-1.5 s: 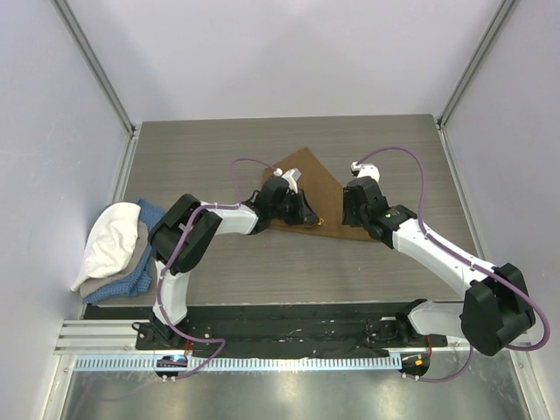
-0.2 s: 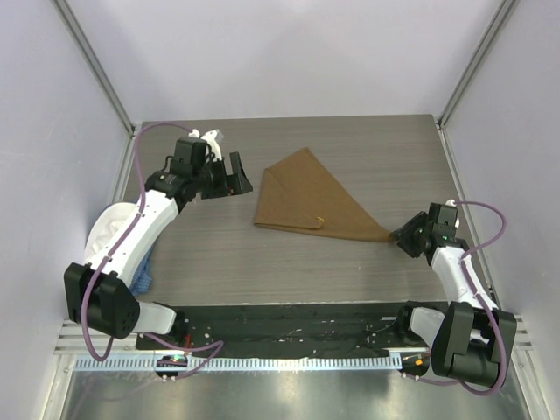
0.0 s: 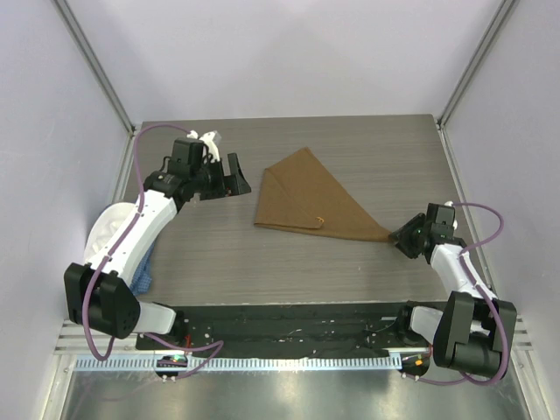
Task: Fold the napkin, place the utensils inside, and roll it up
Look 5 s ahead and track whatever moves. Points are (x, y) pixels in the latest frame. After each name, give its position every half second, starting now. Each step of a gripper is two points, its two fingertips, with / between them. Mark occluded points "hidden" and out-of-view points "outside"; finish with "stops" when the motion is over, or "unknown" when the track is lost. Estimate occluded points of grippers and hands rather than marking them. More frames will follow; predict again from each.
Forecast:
brown cloth napkin: (310, 202) (310, 202) (310, 202) (310, 202) (310, 202) (311, 201) (307, 199) (300, 196) (295, 194) stops
robot's right gripper: (391, 236)/(397, 244) (391, 238)/(397, 247) (391, 235)/(397, 243) (391, 236)/(398, 245) (394, 240)/(396, 242) (394, 234)/(395, 235) (353, 205)/(354, 205) (295, 206)/(296, 206) (269, 212)/(270, 212) (262, 215)/(263, 215) (256, 217)/(259, 217)

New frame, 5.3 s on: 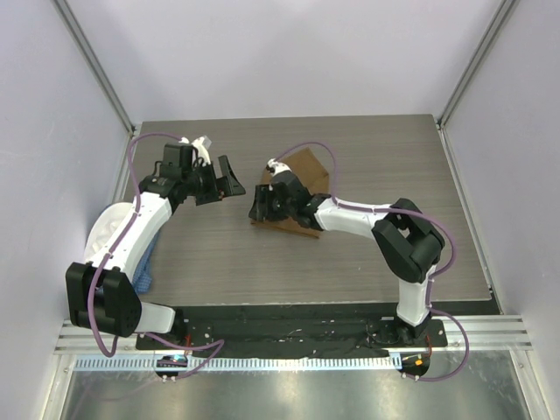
brown cloth napkin: (292, 194) (292, 194) (292, 194) (292, 194) (293, 194) (291, 196) (289, 197) (285, 199) (282, 200) (277, 202) (276, 214)
robot's left gripper: (222, 197)/(244, 190) (229, 214)/(248, 202) (244, 217)/(257, 208) (251, 221)/(260, 214) (260, 219)/(260, 218) (260, 222)/(260, 221) (258, 222)/(259, 222) (252, 225)/(252, 224) (247, 224)/(250, 220) (224, 226)/(240, 212) (215, 226)/(232, 215)
robot's right gripper: (250, 215)/(264, 214) (273, 197)/(281, 197) (286, 216)/(291, 216) (290, 220)/(295, 220) (288, 220)/(297, 220) (263, 233)/(281, 218) (260, 234)/(276, 219) (279, 233)/(294, 221) (285, 233)/(287, 231) (275, 236)/(275, 236) (274, 245)/(274, 245)

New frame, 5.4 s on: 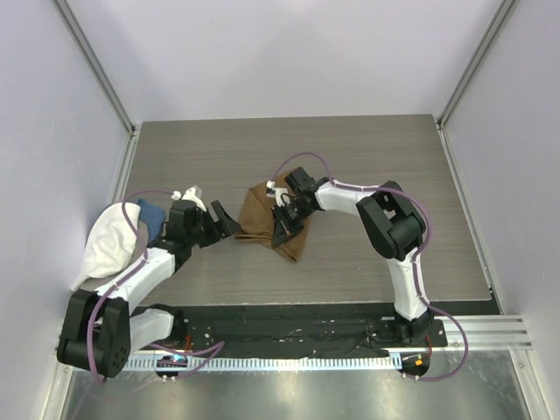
robot's left gripper: (220, 234)/(239, 225) (222, 236)/(240, 225) (228, 236)/(245, 223) (239, 230)/(241, 229) (243, 227)/(244, 227) (243, 228)/(244, 227) (243, 226)/(243, 226) (236, 230)/(246, 220) (212, 230)/(230, 217) (216, 237)/(234, 227) (221, 243)/(237, 236)
robot's right gripper: (274, 247)/(274, 247) (273, 248)/(273, 248) (273, 248)/(273, 248) (273, 248)/(273, 248) (270, 249)/(280, 241) (262, 252)/(278, 229) (264, 251)/(274, 233) (268, 245)/(268, 244) (264, 247)/(264, 247) stops

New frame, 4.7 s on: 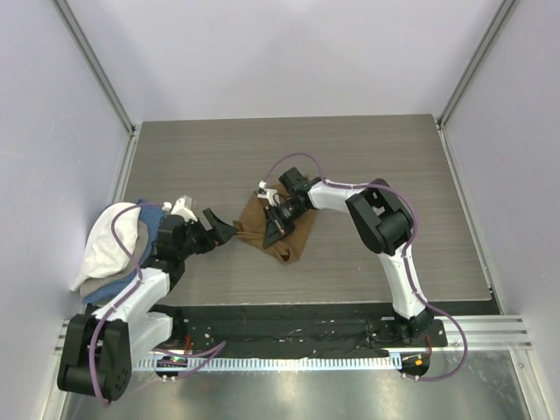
robot's left gripper: (216, 237)/(235, 228) (224, 244)/(239, 238) (229, 235)/(243, 230) (233, 228)/(246, 223) (240, 225)/(244, 223) (243, 224)/(243, 223) stops
robot's right gripper: (265, 248)/(265, 248) (265, 248)/(265, 248) (266, 247)/(266, 247) (266, 247)/(266, 247) (266, 247)/(266, 247) (269, 238)/(280, 235) (283, 254)/(300, 234) (290, 250)/(297, 241) (293, 246)/(293, 246) (292, 246)/(294, 246) (271, 238)/(284, 223)

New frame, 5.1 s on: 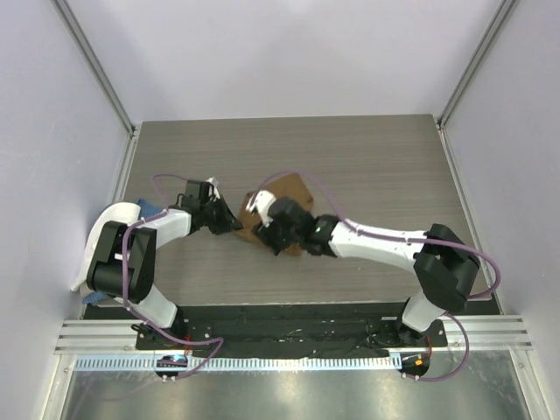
brown cloth napkin: (277, 214) (276, 215) (276, 215) (274, 222) (273, 229) (275, 231) (275, 231) (276, 228) (272, 235) stops
robot's left gripper: (240, 227)/(241, 227) (240, 227)/(241, 227) (241, 227)/(242, 226) (224, 227)/(240, 218) (221, 234)/(237, 227) (229, 229)/(238, 225) (238, 229)/(238, 229) (240, 229)/(240, 229) (241, 229)/(241, 228) (224, 224)/(239, 217) (218, 263)/(232, 253)
robot's right gripper: (268, 240)/(280, 225) (261, 250)/(268, 234) (262, 245)/(266, 238) (259, 247)/(260, 245) (259, 257)/(260, 256) (263, 257)/(264, 256) (263, 255)/(264, 255) (271, 250)/(277, 246) (278, 259)/(289, 244) (268, 269)/(279, 252) (267, 266)/(277, 249)

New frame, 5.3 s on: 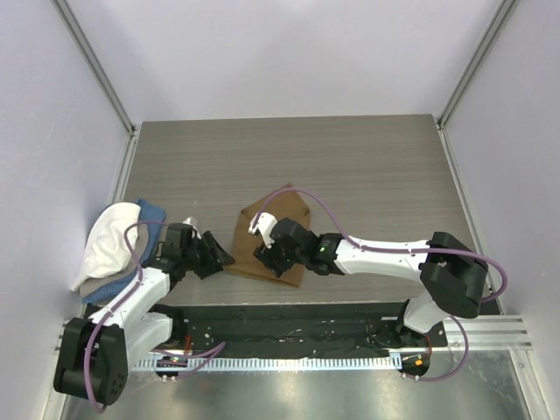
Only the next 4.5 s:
robot's left gripper: (222, 267)/(233, 259) (234, 263)/(234, 262) (234, 259)/(234, 259) (232, 256)/(232, 256) (227, 257)/(235, 248) (208, 242)/(224, 230) (219, 249)/(234, 239) (240, 257)/(252, 247) (242, 244)/(253, 234) (230, 229)/(246, 221)
robot's right gripper: (266, 265)/(277, 248) (250, 272)/(260, 254) (236, 274)/(245, 257) (256, 269)/(265, 256) (262, 267)/(262, 267) (254, 261)/(255, 261) stops

